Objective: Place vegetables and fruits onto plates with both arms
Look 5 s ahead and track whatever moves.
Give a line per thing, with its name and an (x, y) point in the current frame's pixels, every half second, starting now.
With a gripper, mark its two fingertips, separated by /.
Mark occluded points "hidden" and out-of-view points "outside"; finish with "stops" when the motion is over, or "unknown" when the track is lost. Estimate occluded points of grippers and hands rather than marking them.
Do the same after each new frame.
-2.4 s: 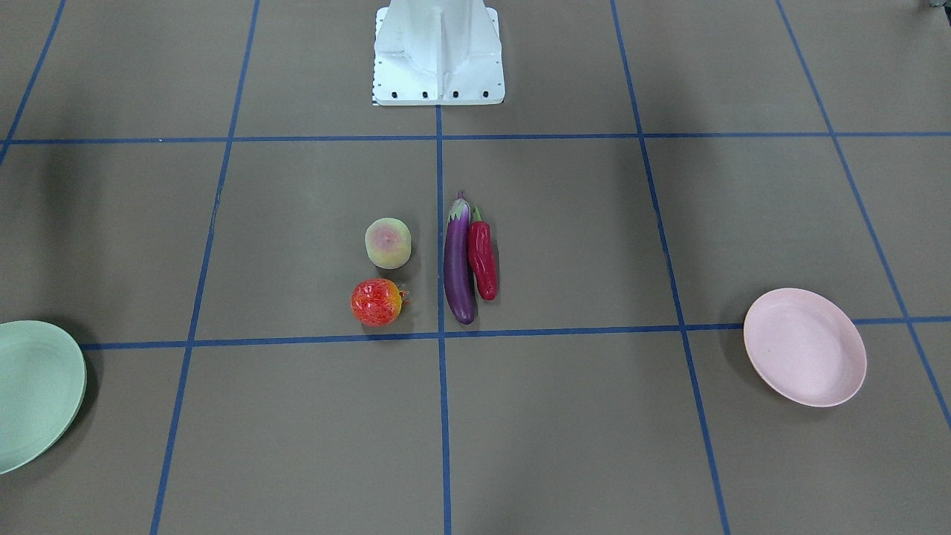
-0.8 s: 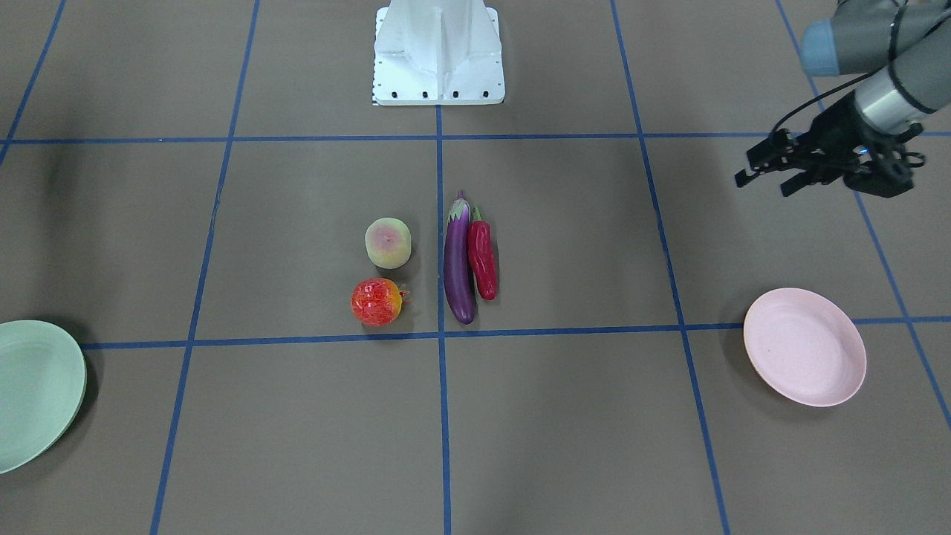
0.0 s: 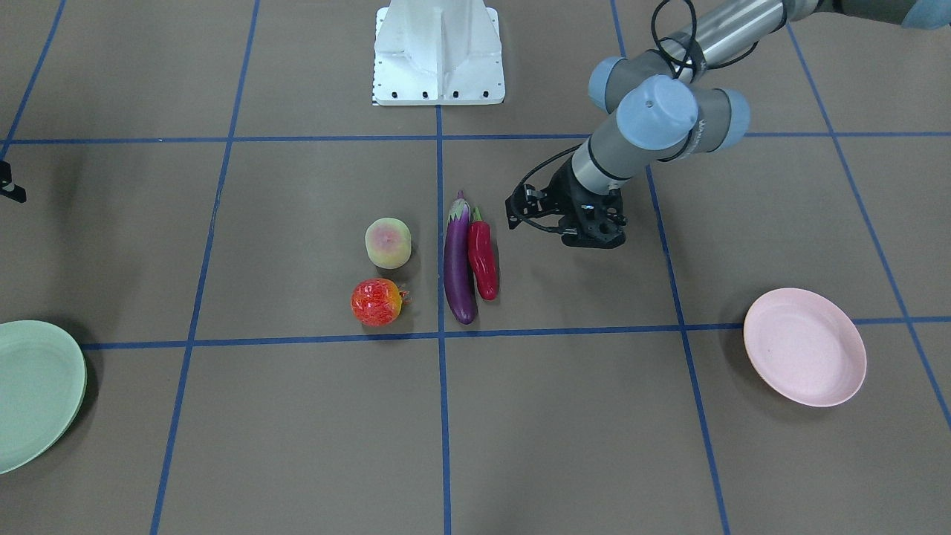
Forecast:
red chili pepper: (483, 257) (481, 257) (480, 256) (479, 256) (600, 285) (720, 318) (817, 357) (856, 374) (852, 377) stops
robot's left gripper: (559, 230)/(513, 226) (510, 233)/(467, 230) (490, 232)/(471, 230) (483, 226)/(467, 224) (553, 241)/(537, 241) (726, 287)/(712, 290) (829, 329)/(815, 334) (844, 343)/(829, 348) (847, 345)/(829, 351) (867, 343)/(821, 358) (868, 343)/(821, 359)
robot's right gripper: (35, 201)/outside (45, 202)/outside (46, 202)/outside (48, 203)/outside (111, 227)/(55, 242) (237, 237)/(181, 244) (339, 260)/(287, 261) (360, 279)/(309, 275) (378, 305)/(337, 291) (385, 306)/(346, 291) (391, 305)/(353, 289)

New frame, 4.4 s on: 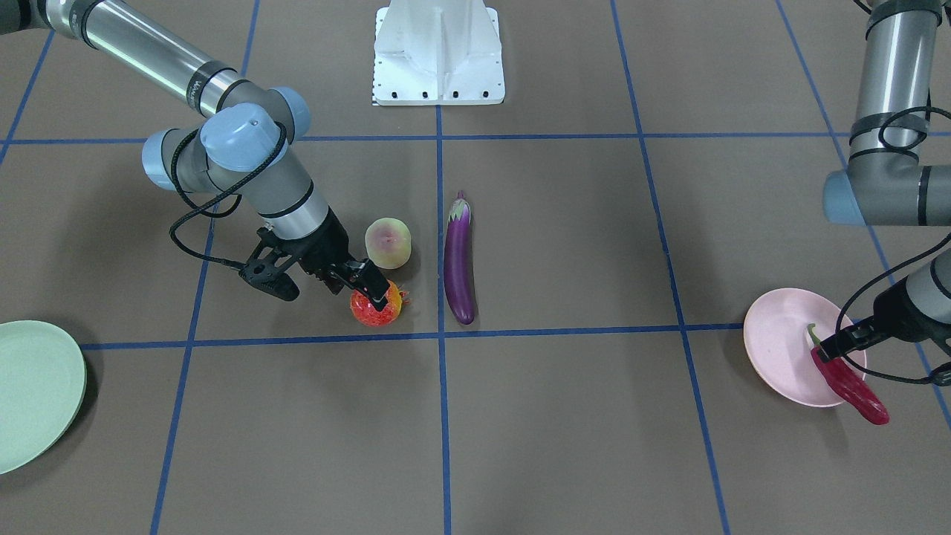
red pomegranate: (377, 303) (377, 303) (377, 303) (377, 303) (259, 346) (143, 379) (50, 381) (7, 375) stops
robot's left gripper: (864, 344)/(822, 358) (868, 343)/(821, 359) (868, 343)/(821, 359) (856, 345)/(809, 361) (701, 304)/(655, 315) (547, 258)/(502, 263) (496, 239)/(451, 239) (487, 233)/(438, 230) (479, 232)/(436, 226) (474, 234)/(441, 228) (457, 232)/(440, 229)
robot's right gripper: (383, 308)/(344, 293) (390, 304)/(351, 289) (392, 306)/(361, 293) (392, 307)/(361, 294) (314, 348)/(281, 333) (145, 388)/(106, 374) (41, 400)/(2, 382) (17, 382)/outside (7, 387)/outside (4, 386)/outside (17, 377)/outside

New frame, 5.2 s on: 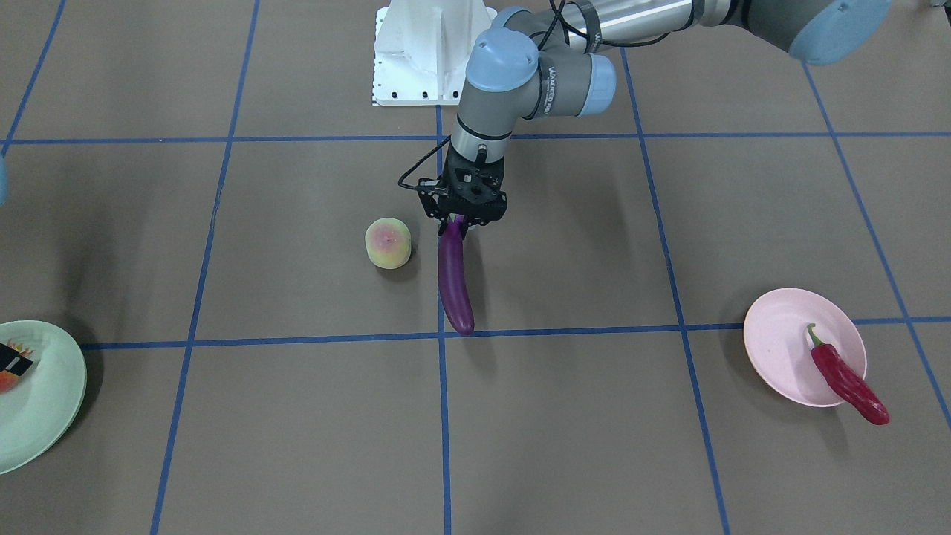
purple eggplant: (455, 270) (609, 318) (764, 366) (804, 377) (842, 387) stops
robot's left gripper: (460, 238)/(443, 235) (567, 272)/(549, 276) (728, 321)/(711, 330) (801, 362)/(785, 371) (823, 358)/(786, 377) (822, 346)/(773, 368) (819, 337)/(770, 359) stops
robot's right gripper: (36, 367)/outside (133, 306)/(94, 290) (249, 259)/(206, 250) (281, 248)/(238, 240) (289, 246)/(245, 238) (304, 240)/(260, 233) (364, 239)/(325, 225) (398, 233)/(365, 219) (403, 230)/(370, 217) (401, 242)/(369, 227) (405, 249)/(377, 236)

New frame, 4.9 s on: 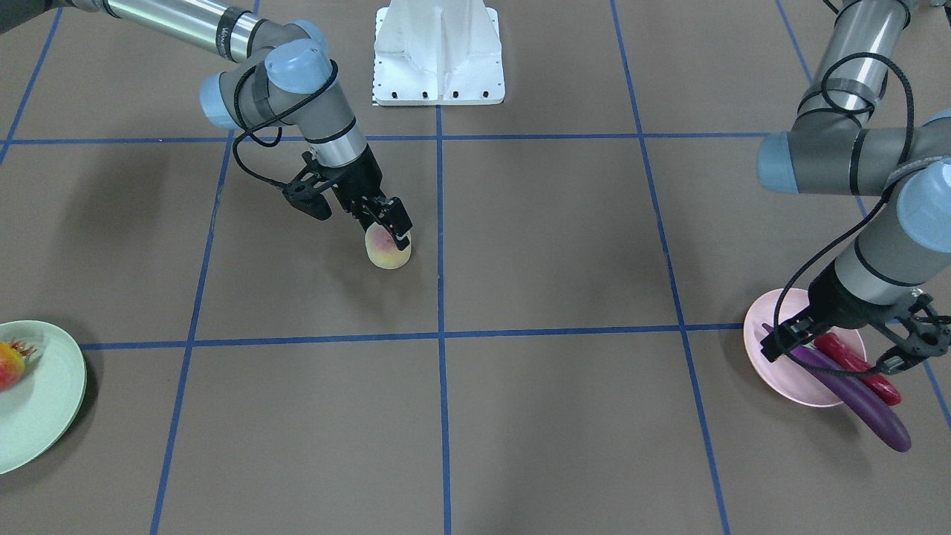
yellow-pink peach: (388, 242) (310, 275) (232, 308) (150, 339) (57, 364) (22, 373) stops
robot's left gripper: (814, 332)/(766, 356) (812, 331)/(765, 355) (816, 307)/(768, 328) (844, 282)/(790, 291) (888, 270)/(832, 274) (902, 266)/(844, 270) (923, 253)/(866, 254) outside/(922, 231) outside outside outside
robot's right gripper: (406, 248)/(376, 234) (394, 258)/(367, 243) (301, 307)/(268, 290) (157, 342)/(116, 329) (62, 370)/(17, 359) (43, 379)/outside outside outside outside outside outside

